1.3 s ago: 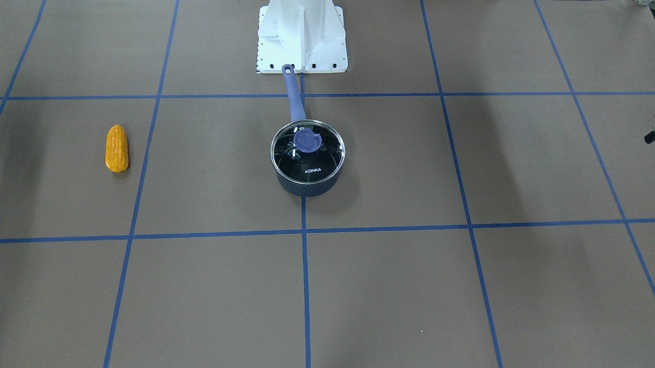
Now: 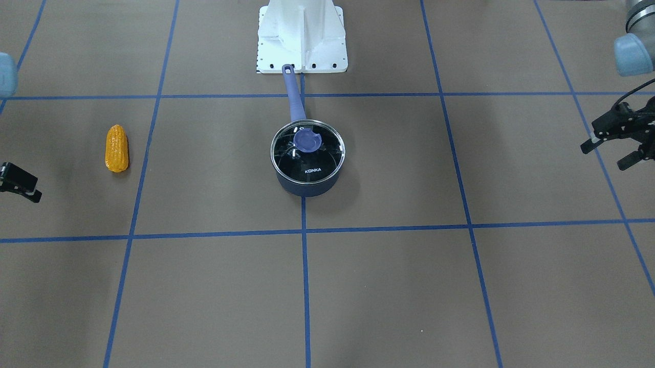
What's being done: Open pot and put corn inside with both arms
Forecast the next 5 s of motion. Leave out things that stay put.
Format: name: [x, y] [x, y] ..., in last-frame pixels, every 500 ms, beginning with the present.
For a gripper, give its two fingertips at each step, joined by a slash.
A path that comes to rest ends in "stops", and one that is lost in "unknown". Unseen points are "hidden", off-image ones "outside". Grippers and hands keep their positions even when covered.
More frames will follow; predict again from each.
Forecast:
yellow corn cob: [118, 148] [118, 148] [118, 148] [118, 148] [118, 148] [118, 148] [118, 148] [113, 150] [106, 151] [100, 153] [105, 155]
robot's left gripper: [622, 166]/[587, 150] [541, 163]/[505, 151] [461, 131]/[419, 123] [398, 122]/[357, 116] [368, 127]/[326, 123] [348, 138]/[306, 135] [337, 143]/[297, 141] [334, 143]/[296, 142] [329, 144]/[292, 143] [324, 147]/[292, 146] [323, 144]/[297, 142]
robot's right gripper: [33, 200]/outside [79, 173]/[38, 175] [122, 163]/[84, 164] [131, 159]/[94, 160] [133, 154]/[96, 156] [129, 155]/[108, 157] [128, 155]/[111, 157] [118, 156]/[101, 158] [109, 159]/[93, 160] [109, 160]/[92, 162] [114, 161]/[97, 164]

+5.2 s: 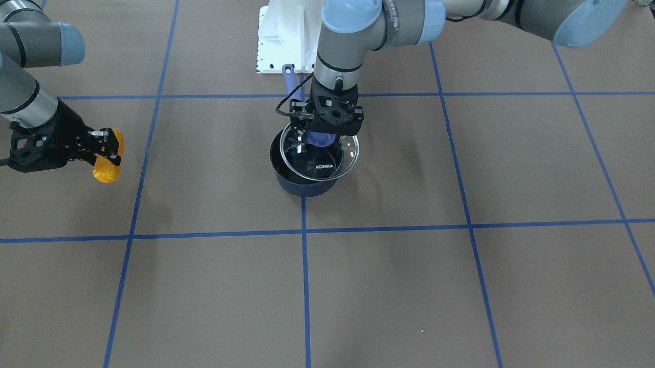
yellow corn cob: [108, 156] [147, 152] [185, 148] [223, 144] [265, 136] [284, 138] [290, 142] [294, 145] [297, 150] [297, 158] [297, 162]
glass lid with blue knob: [319, 149] [372, 154] [424, 158] [476, 163] [530, 169] [549, 169] stops
robot's left gripper: [346, 141]/[319, 137] [405, 141]/[377, 135] [459, 153]/[432, 146] [516, 164]/[489, 156] [555, 173]/[530, 164] [567, 168]/[543, 160] stops
robot's right gripper: [124, 164]/[107, 166] [165, 162]/[146, 163] [215, 153]/[197, 154] [248, 145]/[230, 145] [279, 140]/[261, 140] [295, 143]/[278, 143] [298, 148]/[280, 147] [302, 151]/[285, 150] [308, 154]/[287, 153] [313, 158]/[274, 157] [310, 162]/[270, 160]

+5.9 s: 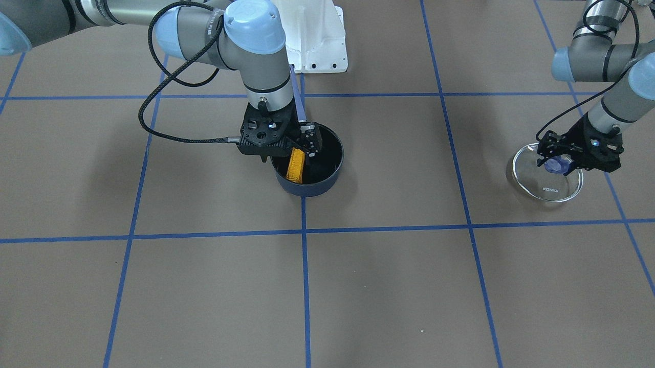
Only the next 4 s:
robot's left gripper: [563, 173]/[540, 165] [568, 174]/[536, 163] [567, 172]/[534, 158] [592, 169]/[558, 154] [647, 166]/[609, 149] outside/[640, 146] outside/[646, 145] stops
robot's right gripper: [307, 165]/[267, 162] [305, 166]/[265, 164] [267, 188]/[224, 186] [155, 221]/[105, 223] [43, 228]/outside outside outside outside outside

